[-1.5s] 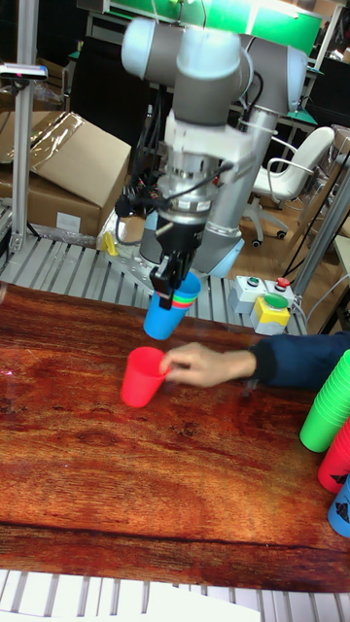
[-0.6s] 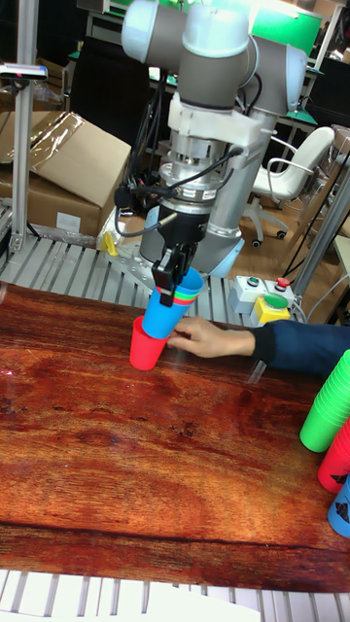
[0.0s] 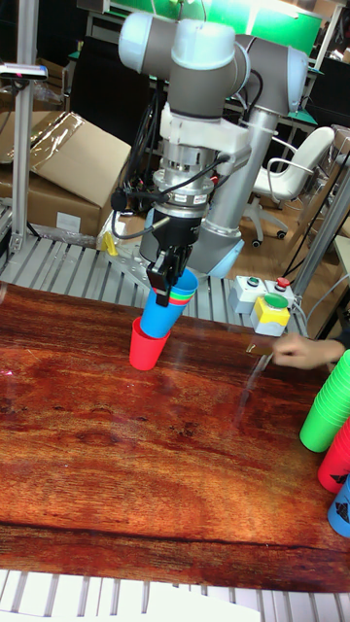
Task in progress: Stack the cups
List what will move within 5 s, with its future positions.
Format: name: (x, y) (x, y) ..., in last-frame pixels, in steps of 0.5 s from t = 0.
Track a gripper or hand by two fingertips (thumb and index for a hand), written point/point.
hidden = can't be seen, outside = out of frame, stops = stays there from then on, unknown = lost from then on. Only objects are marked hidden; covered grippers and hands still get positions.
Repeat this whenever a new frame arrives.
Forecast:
red plastic cup: (149, 343) (145, 340) (141, 338) (135, 334) (119, 328) (117, 329) stops
blue plastic cup: (162, 312) (153, 318) (144, 324) (131, 327) (108, 318) (106, 318) stops
red plastic cup: (165, 306) (155, 313) (144, 319) (129, 322) (103, 314) (101, 315) stops
green plastic cup: (168, 300) (156, 306) (144, 313) (126, 316) (94, 306) (92, 307) stops
blue plastic cup: (172, 294) (158, 300) (144, 307) (124, 309) (87, 301) (85, 302) stops
black robot gripper: (162, 305)/(166, 298) (159, 308)/(164, 302) (156, 311)/(161, 306) (154, 313)/(160, 309) (154, 313)/(159, 309) (150, 312)/(155, 308) (147, 310)/(150, 307) (143, 305)/(148, 302) (142, 299)/(146, 297) (141, 293)/(146, 292) (142, 291)/(147, 289)
human hand: (273, 360)/(275, 354) (275, 365)/(277, 358) (276, 370)/(279, 363) stops

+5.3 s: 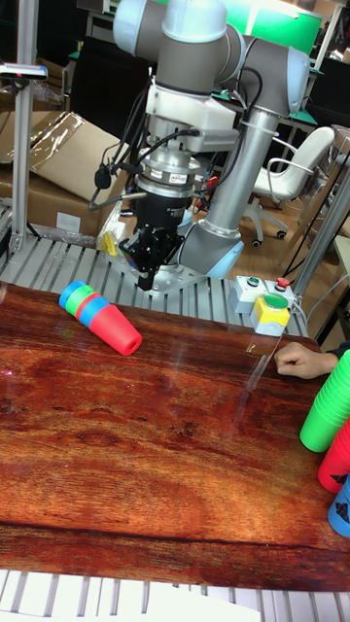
red plastic cup: (115, 330) (115, 330) (115, 330) (115, 330) (118, 330) (132, 327) (166, 323) (171, 354) (150, 388) (136, 402) (153, 382)
blue plastic cup: (104, 319) (104, 319) (104, 319) (104, 319) (104, 320) (117, 318) (165, 317) (172, 350) (149, 385) (130, 402) (151, 380)
red plastic cup: (99, 315) (99, 315) (99, 315) (99, 315) (98, 316) (110, 314) (164, 311) (173, 346) (147, 383) (123, 403) (150, 377)
green plastic cup: (90, 308) (90, 308) (90, 308) (90, 308) (85, 309) (93, 307) (163, 306) (174, 342) (142, 380) (105, 404) (145, 374)
blue plastic cup: (83, 303) (83, 303) (83, 303) (83, 303) (76, 304) (83, 303) (162, 299) (176, 336) (140, 376) (94, 405) (142, 371)
black robot gripper: (143, 289)/(148, 288) (144, 287)/(149, 286) (141, 284)/(145, 284) (119, 280)/(124, 279) (107, 278)/(112, 277) (109, 280)/(114, 278) (110, 281)/(115, 279) (112, 283)/(117, 281) (116, 284)/(120, 282) (121, 285)/(126, 283) (126, 283)/(131, 281)
human hand: (278, 371)/(281, 365) (277, 371)/(281, 365) (277, 372)/(281, 366) (181, 346)/(179, 326) (125, 332)/(119, 303) (136, 333)/(126, 308) (176, 329)/(152, 323) (183, 371)/(147, 359) (163, 399)/(139, 374) (142, 416)/(109, 384) (164, 397)/(127, 376)

